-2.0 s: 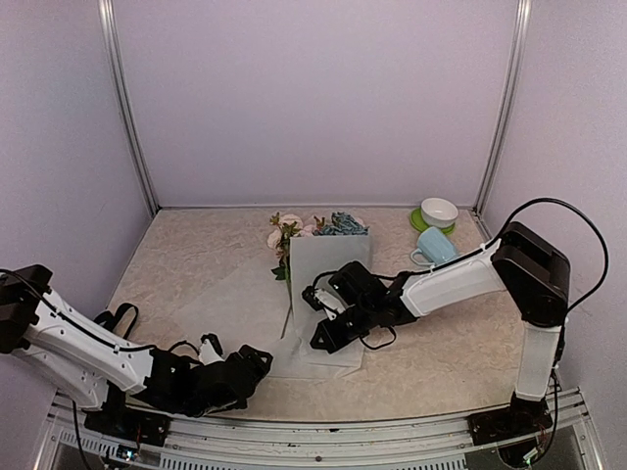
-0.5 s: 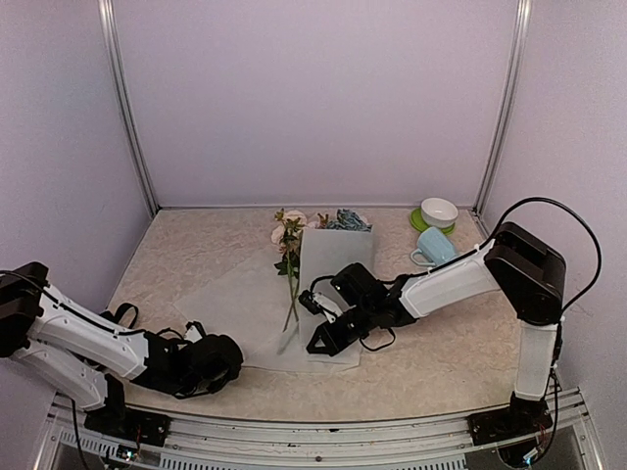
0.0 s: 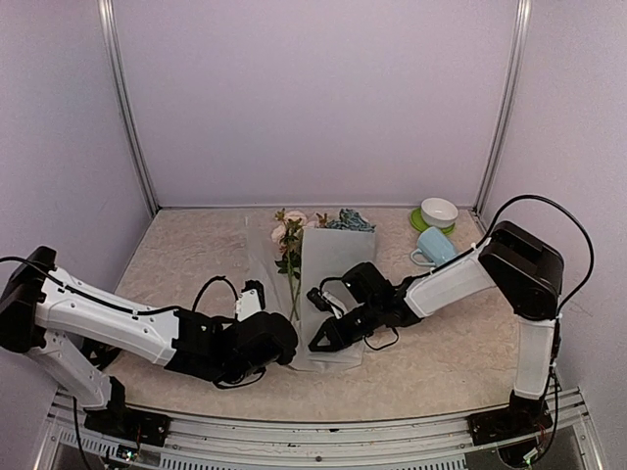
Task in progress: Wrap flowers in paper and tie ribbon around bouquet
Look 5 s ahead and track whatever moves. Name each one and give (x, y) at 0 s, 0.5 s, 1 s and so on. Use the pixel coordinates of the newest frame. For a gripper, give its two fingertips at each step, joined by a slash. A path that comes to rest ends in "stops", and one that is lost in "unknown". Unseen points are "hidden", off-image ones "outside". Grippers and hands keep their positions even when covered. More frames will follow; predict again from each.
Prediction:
white wrapping paper: (315, 293) (325, 292) (332, 293) (332, 296) stops
robot's left gripper: (286, 331)/(286, 331) (328, 335)/(328, 335) (335, 349)/(335, 349) (336, 359)/(336, 359) (340, 359)/(340, 359) (340, 360)/(340, 360) (340, 362)/(340, 362) (341, 363)/(341, 363) (334, 357)/(349, 367) (332, 228)/(352, 229) (322, 303)/(330, 306)
robot's right gripper: (312, 347)/(312, 347) (312, 344)/(312, 344) (321, 312)/(322, 312) (331, 283)/(331, 283) (317, 276)/(317, 276) (325, 268)/(326, 268) (372, 261)/(387, 265) (356, 281)/(369, 285) (356, 298)/(356, 298) (358, 312)/(358, 312) (356, 290)/(356, 290)

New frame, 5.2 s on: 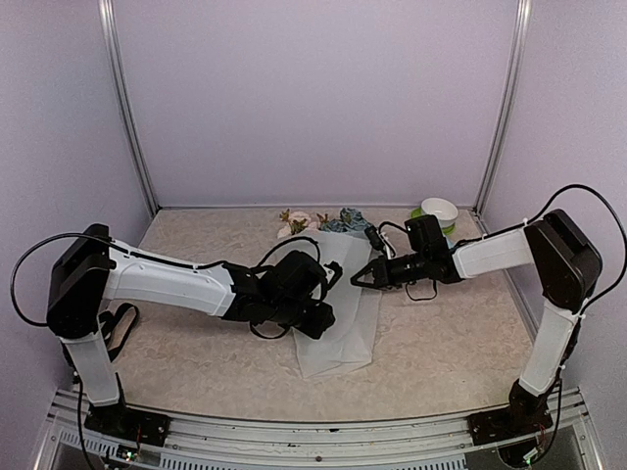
robot's left gripper: (325, 317)/(333, 322) (331, 341)/(338, 346) (335, 342)/(344, 349) (335, 341)/(346, 350) (377, 331)/(392, 349) (362, 346)/(376, 364) (361, 349)/(374, 366) (365, 358)/(378, 377) (364, 299)/(372, 305) (358, 337)/(372, 354) (354, 350)/(354, 350)
robot's right gripper: (353, 281)/(353, 281) (351, 280)/(352, 280) (354, 295)/(361, 298) (351, 302)/(351, 302) (351, 299)/(351, 299) (350, 294)/(350, 294) (360, 278)/(360, 278) (366, 300)/(366, 300) stops

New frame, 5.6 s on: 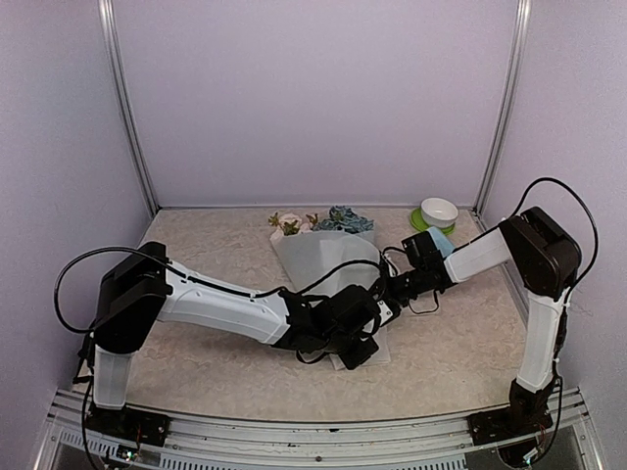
white wrapping paper: (339, 289) (342, 293) (344, 298) (346, 301) (346, 301) (346, 301) (346, 300) (345, 297) (344, 294) (344, 288) (340, 274)
bunch of pink and blue flowers: (324, 246) (323, 248) (322, 251) (321, 253) (321, 253) (321, 253) (321, 252) (320, 251) (319, 249) (317, 244) (312, 238)
black ribbon: (106, 337) (106, 337) (106, 337) (106, 337) (106, 337) (106, 337) (106, 337) (114, 329) (132, 313) (225, 301) (254, 338)
robot's left gripper: (370, 346)/(370, 346) (383, 366)/(383, 366) (385, 369)/(385, 369) (385, 369)/(385, 369) (376, 360)/(383, 373) (233, 258)/(255, 255) (132, 301)/(152, 288) (132, 315)/(145, 306) (180, 278)/(180, 278) (303, 248)/(303, 248) (335, 381)/(335, 381)
robot's right gripper: (363, 301)/(363, 301) (363, 291)/(374, 295) (379, 316)/(403, 320) (376, 329)/(383, 334) (380, 334)/(380, 334) (382, 332)/(382, 332) (383, 328)/(383, 328) (382, 326)/(382, 326) (382, 323)/(382, 323) (379, 314)/(379, 314) (374, 296)/(374, 296)

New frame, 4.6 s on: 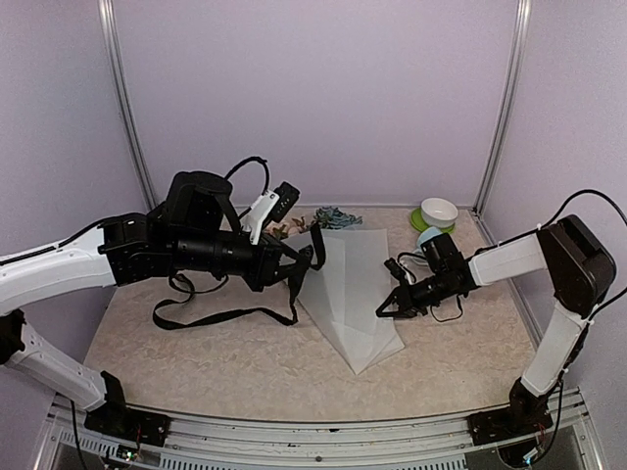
white wrapping paper: (344, 287) (339, 271) (339, 270) (339, 269) (338, 270) (335, 270) (328, 283) (322, 296) (321, 297) (319, 299) (315, 305)
bunch of pink and blue flowers: (316, 243) (312, 237) (312, 237) (312, 237) (311, 237) (311, 238) (311, 244) (312, 249) stops
black ribbon: (243, 299) (257, 346) (313, 354) (356, 372) (352, 369) (346, 365) (340, 356) (335, 349) (337, 349) (338, 350) (345, 352)
robot's left gripper: (309, 265)/(309, 265) (338, 387)/(338, 387) (449, 356)/(450, 360) (410, 368)/(412, 401) (282, 327)/(300, 353) (285, 336)/(288, 339) (283, 311)/(285, 312) (262, 293)/(285, 299) (168, 309)/(198, 293) (197, 310)/(198, 310) (286, 236)/(286, 236)
robot's right gripper: (379, 313)/(379, 313) (374, 296)/(374, 296) (374, 293)/(374, 293) (376, 293)/(376, 293) (372, 294)/(372, 294) (369, 295)/(369, 295) (348, 300)/(348, 300) (347, 323)/(347, 323) (344, 324)/(345, 324) (344, 325)/(344, 325) (338, 332)/(338, 332)

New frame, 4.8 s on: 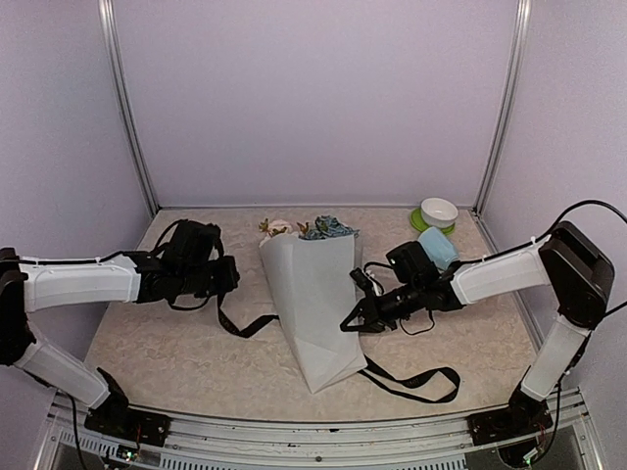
white wrapping paper: (316, 302) (313, 310) (313, 317) stops
black ribbon: (339, 349) (354, 356) (360, 359) (360, 359) (360, 360) (354, 345) (344, 330) (336, 325) (327, 321) stops
robot's left gripper: (238, 276)/(238, 276) (330, 289)/(330, 289) (337, 316)/(337, 316) stops
robot's right gripper: (342, 329)/(342, 329) (334, 340)/(334, 340) (341, 338)/(354, 341) (385, 358)/(410, 351) (391, 382)/(412, 371) (401, 366)/(401, 366) (347, 176)/(347, 176) (296, 206)/(306, 206) (334, 236)/(352, 233) (355, 311)/(367, 308) (357, 313)/(365, 311)

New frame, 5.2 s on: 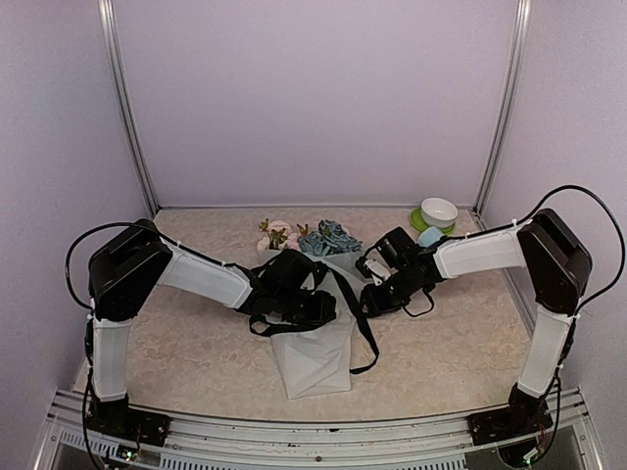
black ribbon: (326, 320) (325, 318) (316, 311) (311, 301) (312, 290) (307, 295) (313, 303) (288, 300) (286, 294) (287, 293) (287, 299)
robot's left gripper: (333, 316)/(333, 316) (333, 316)/(333, 316) (330, 316)/(330, 316) (341, 299)/(341, 299) (353, 248)/(353, 248) (325, 234)/(325, 234) (340, 250)/(354, 250) (304, 233)/(336, 241) (312, 215)/(343, 229) (313, 161)/(349, 176) (278, 246)/(293, 259)
robot's right gripper: (358, 314)/(368, 312) (362, 323)/(362, 323) (336, 282)/(336, 282) (326, 297)/(326, 297) (324, 303)/(324, 303) (324, 304)/(324, 304) (330, 309)/(330, 309) stops

